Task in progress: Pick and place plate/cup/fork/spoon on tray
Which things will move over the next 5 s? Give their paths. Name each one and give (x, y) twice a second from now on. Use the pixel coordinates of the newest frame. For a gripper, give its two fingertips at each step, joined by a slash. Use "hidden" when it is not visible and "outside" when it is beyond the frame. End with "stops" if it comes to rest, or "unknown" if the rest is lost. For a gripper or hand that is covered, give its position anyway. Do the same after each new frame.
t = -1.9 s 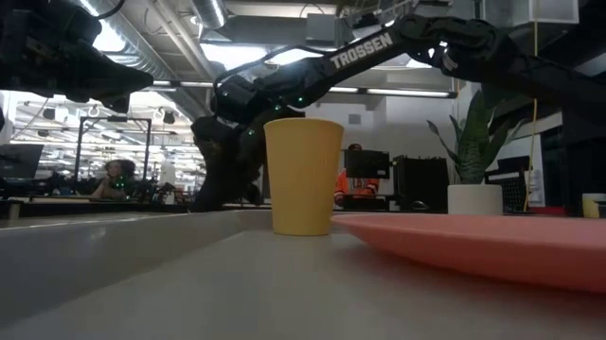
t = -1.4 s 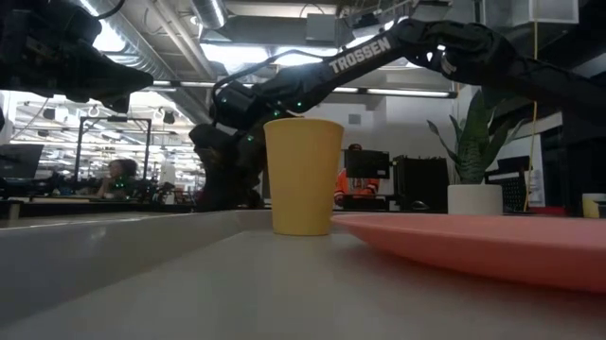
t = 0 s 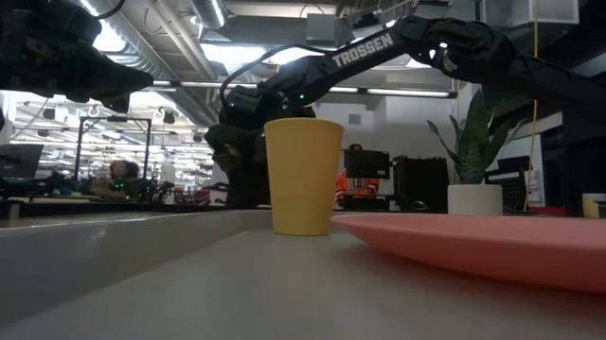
robot's right gripper: (230, 239)/(230, 239) (245, 241)/(246, 241) (273, 229)/(274, 230) (290, 226)/(290, 226) (302, 211)/(302, 211) (288, 180)/(289, 180) (281, 179)/(282, 179) (268, 164)/(272, 165) (292, 128)/(296, 129) (302, 155)/(307, 155) (312, 173)/(320, 175)

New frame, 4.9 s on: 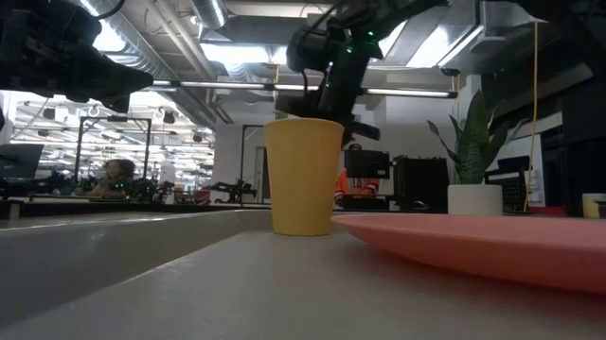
fork with peach handle: hidden hidden hidden hidden hidden hidden hidden (389, 121) (452, 85) (394, 109) (237, 184)
robot's right gripper: (309, 166)/(315, 167) (303, 185)/(318, 190) (297, 215)/(314, 220) (318, 233)/(333, 236) (351, 237)/(356, 237) (343, 219)/(347, 218) (325, 183)/(329, 183) (369, 120)/(374, 121) (411, 98)/(419, 100) (351, 147)/(363, 152) (248, 202)/(259, 209)

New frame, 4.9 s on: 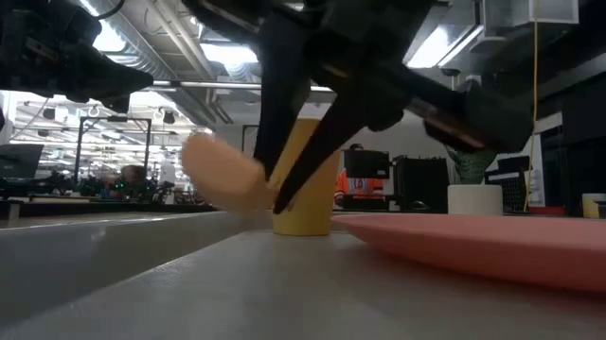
fork with peach handle: (235, 179) (245, 202) (255, 225) (255, 249) (239, 275) stops
robot's right gripper: (251, 196)/(263, 203) (252, 207)/(267, 215) (262, 217)/(276, 225) (256, 225)/(277, 236) (242, 204)/(269, 220) outside outside/(187, 14) (369, 30)/(362, 43) (459, 93)/(448, 101) (509, 86)/(494, 95) (507, 100)/(495, 108)

